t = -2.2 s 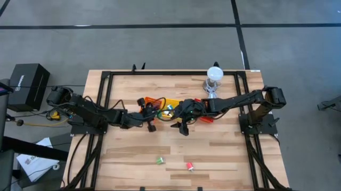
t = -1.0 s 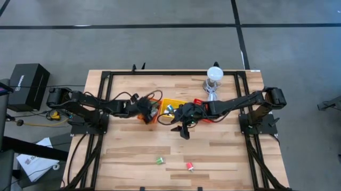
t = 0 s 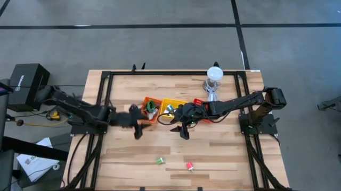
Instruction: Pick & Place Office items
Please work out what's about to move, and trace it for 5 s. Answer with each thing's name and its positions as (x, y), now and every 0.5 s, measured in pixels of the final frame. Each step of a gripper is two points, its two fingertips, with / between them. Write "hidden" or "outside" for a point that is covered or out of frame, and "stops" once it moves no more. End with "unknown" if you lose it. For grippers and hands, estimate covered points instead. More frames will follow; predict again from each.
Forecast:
green thread spool: (160, 161) (160, 161) (160, 161) (160, 161) (160, 161) hidden hidden (167, 110) stops
robot's left gripper: (149, 118)/(151, 124) (158, 147)/(158, 154) (162, 159)/(162, 167) (161, 156)/(162, 165) (159, 156)/(161, 166) (160, 156)/(161, 162) (166, 142)/(167, 147) (167, 111)/(169, 116) (167, 106)/(169, 110) (167, 105)/(170, 112) (169, 100)/(171, 107)
robot's right gripper: (170, 130)/(170, 123) (170, 130)/(170, 123) (170, 130)/(170, 123) (170, 129)/(170, 122) (170, 130)/(170, 123) (171, 130)/(171, 123) (184, 131)/(184, 124) (195, 130)/(196, 122) (201, 133)/(203, 126) (200, 148)/(204, 142) (193, 163)/(197, 158)

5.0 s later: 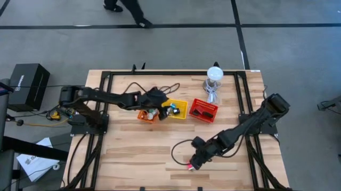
pink thread spool: (190, 167) hidden hidden hidden hidden hidden hidden (173, 162) hidden hidden hidden
robot's left gripper: (169, 100)/(171, 107) (165, 94)/(168, 101) (165, 96)/(167, 103) (165, 96)/(167, 104) (165, 96)/(167, 104) (165, 96)/(167, 104) (164, 97)/(167, 104) (162, 99)/(164, 106) (154, 102)/(156, 109) (151, 102)/(153, 110) (150, 104)/(151, 111)
robot's right gripper: (193, 163)/(197, 158) (191, 167)/(195, 163) (187, 173)/(191, 169) (190, 175)/(193, 170) (189, 172)/(194, 167) (189, 171)/(195, 165) (188, 171)/(194, 165) (184, 168)/(186, 160) (175, 165)/(171, 157) (171, 168)/(166, 159) (172, 168)/(168, 160)

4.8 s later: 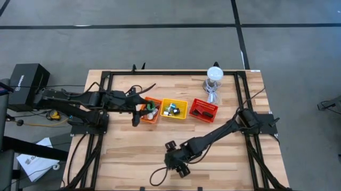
robot's left gripper: (150, 103)/(152, 111) (150, 105)/(151, 113) (150, 108)/(151, 116) (150, 111)/(150, 119) (150, 112)/(150, 120) (144, 108)/(144, 117) (139, 105)/(140, 114) (141, 107)/(142, 115) (141, 107)/(142, 115) (130, 100)/(131, 108) (124, 101)/(124, 109)
robot's right gripper: (172, 168)/(168, 160) (173, 167)/(169, 158) (175, 166)/(171, 158) (172, 163)/(169, 156) (172, 162)/(170, 158) (171, 145)/(169, 141) (170, 113)/(170, 109) (174, 106)/(174, 101) (176, 107)/(177, 101) (179, 103)/(179, 96) (194, 104)/(194, 97)

